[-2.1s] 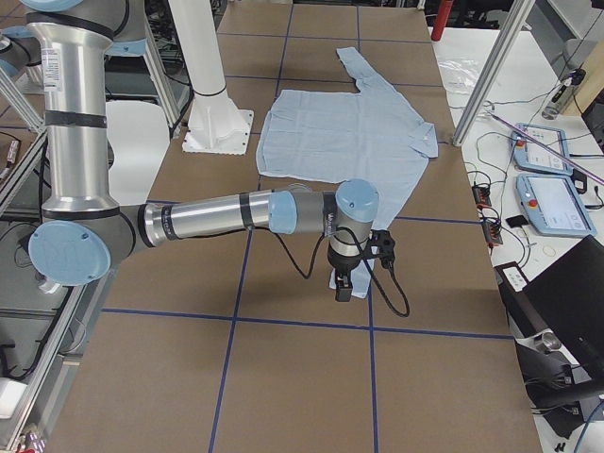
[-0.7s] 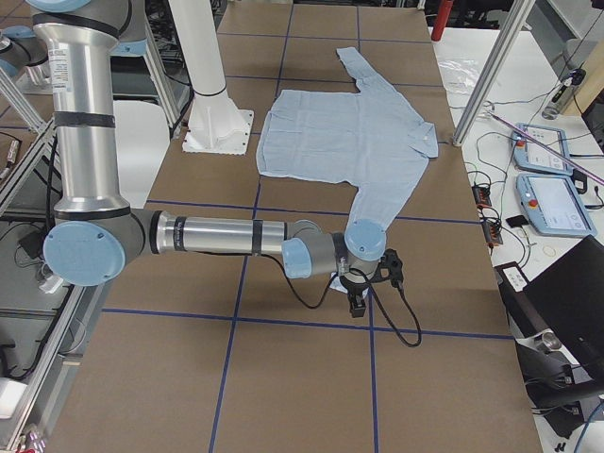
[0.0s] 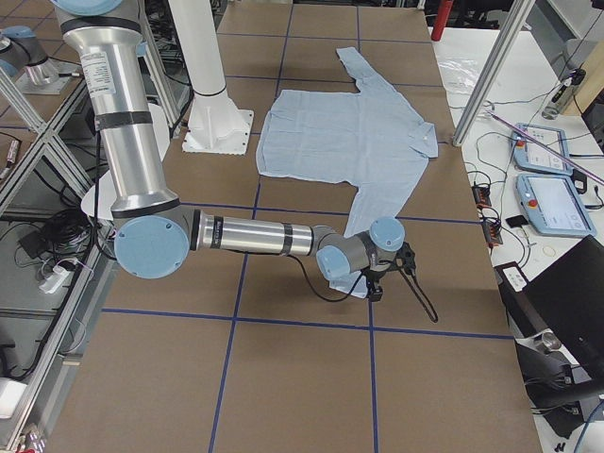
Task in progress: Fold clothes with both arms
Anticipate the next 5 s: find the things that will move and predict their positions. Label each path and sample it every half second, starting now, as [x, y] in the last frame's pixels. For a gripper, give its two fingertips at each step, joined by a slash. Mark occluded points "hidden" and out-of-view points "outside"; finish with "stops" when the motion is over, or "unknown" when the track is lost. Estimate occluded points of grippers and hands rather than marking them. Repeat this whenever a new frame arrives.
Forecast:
robot's right gripper: [363, 269]/[369, 296] [363, 276]/[368, 302] [360, 280]/[364, 306] [357, 284]/[360, 307] [360, 293]/[360, 295] [363, 284]/[363, 284] [368, 256]/[368, 256] [373, 194]/[373, 194] [372, 140]/[372, 140] [382, 107]/[382, 107] [386, 96]/[386, 96]

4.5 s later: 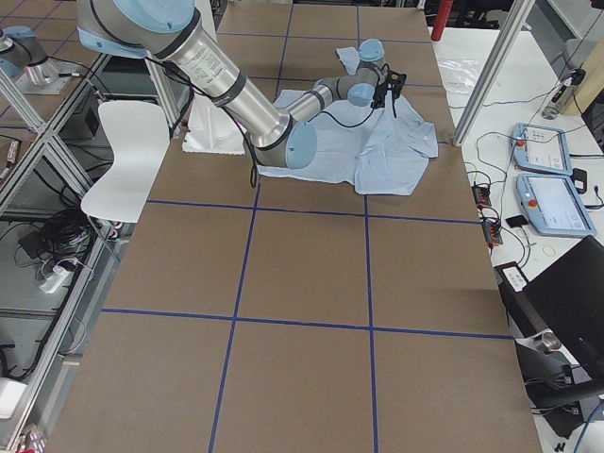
robot's left gripper: outside outside outside outside outside/[343, 3] [348, 16]/[346, 22] [342, 35]/[343, 41] [339, 40]/[341, 45] [337, 45]/[339, 51] [336, 48]/[337, 54] [335, 51]/[337, 54]
robot's right gripper: [382, 106]/[382, 107] [386, 96]/[386, 96] [386, 86]/[386, 86] [384, 83]/[382, 88] [381, 69]/[372, 87] [383, 89]/[373, 108] [389, 115]/[381, 135] [387, 119]/[380, 139] stops

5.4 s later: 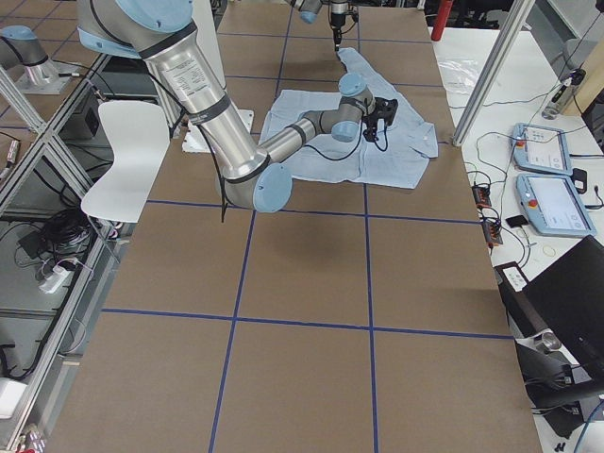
robot's left gripper: [337, 52]/[337, 52] [350, 49]/[350, 49] [364, 85]/[364, 85] [366, 129]/[366, 129] [355, 133]/[362, 134] [342, 110]/[349, 108] [331, 86]/[335, 84] [330, 79]/[333, 79] stops
robot's right gripper: [384, 118]/[377, 139] [386, 124]/[380, 145] [394, 151]/[389, 173] [395, 173]/[391, 195] [391, 175]/[387, 197] [355, 162]/[349, 183] [309, 153]/[300, 170] [286, 155]/[274, 170] [277, 159]/[264, 174] [269, 160]/[256, 174] [264, 164]/[252, 176]

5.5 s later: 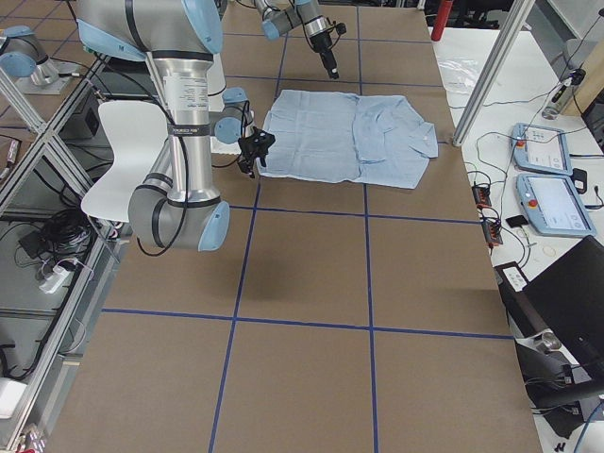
robot's left gripper: [334, 79]/[337, 80] [334, 79]/[337, 80] [334, 79]/[337, 80] [334, 79]/[337, 80] [327, 80]/[331, 81] [303, 80]/[306, 86] [285, 84]/[289, 92] [284, 87]/[288, 95] stops
robot's right gripper: [264, 167]/[253, 178] [267, 167]/[257, 177] [267, 168]/[258, 177] [264, 173]/[263, 173] [265, 164]/[265, 164] [266, 158]/[266, 158] stops

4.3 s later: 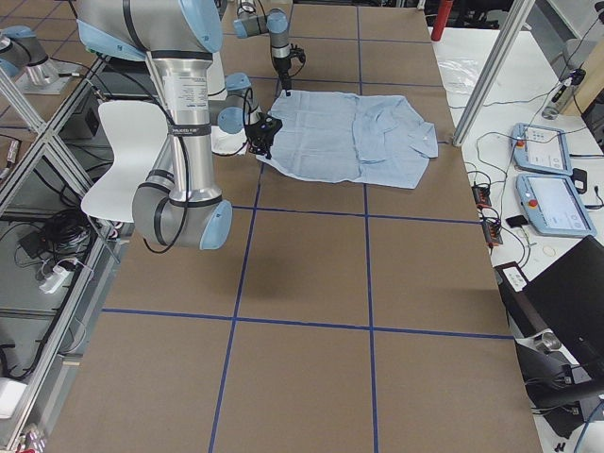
light blue shirt: [345, 137] [345, 137] [345, 137] [345, 137] [344, 136] [343, 135] [340, 134] [339, 133] [351, 134] [362, 135] [368, 136]
robot's left gripper: [285, 89]/[289, 96] [285, 90]/[288, 96] [284, 91]/[286, 97] [285, 93]/[285, 95] [283, 87]/[283, 87] [267, 86]/[268, 86] [267, 83]/[267, 83] [279, 80]/[279, 80] [313, 70]/[313, 70] [346, 69]/[346, 69] [361, 76]/[361, 76]
robot's right gripper: [270, 159]/[270, 159] [270, 159]/[270, 159] [270, 159]/[270, 159] [271, 159]/[270, 159] [272, 158]/[272, 158] [262, 156]/[262, 156] [252, 153]/[252, 153] [260, 146]/[260, 146] [301, 136]/[301, 136] [345, 145]/[345, 145] [382, 155]/[382, 155]

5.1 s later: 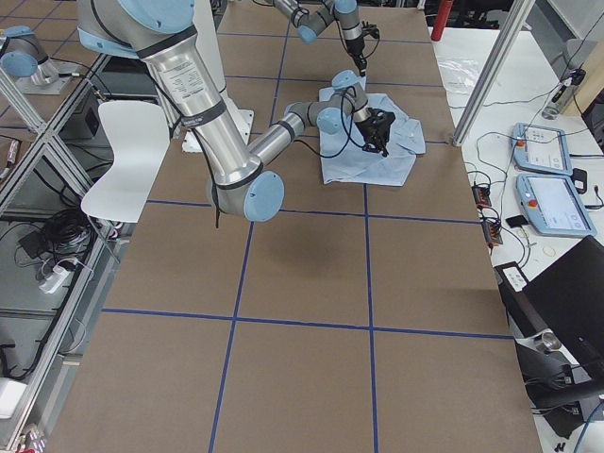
light blue shirt: [369, 136] [371, 137] [372, 137] [373, 138] [373, 138] [373, 139] [373, 139] [373, 139] [368, 140] [362, 141] [357, 142]
robot's left gripper: [363, 77]/[363, 77] [372, 87]/[372, 87] [378, 91]/[378, 91] [379, 90]/[379, 90] [379, 88]/[382, 91] [382, 84]/[385, 88] stops
robot's right gripper: [386, 156]/[386, 156] [399, 168]/[399, 169] [406, 174]/[406, 174] [407, 177]/[407, 178] [408, 170]/[405, 174] [390, 161]/[378, 178] [355, 165]/[342, 183] [346, 170]/[333, 187] [342, 177]/[337, 184] [337, 174]/[337, 174] [308, 161]/[308, 161]

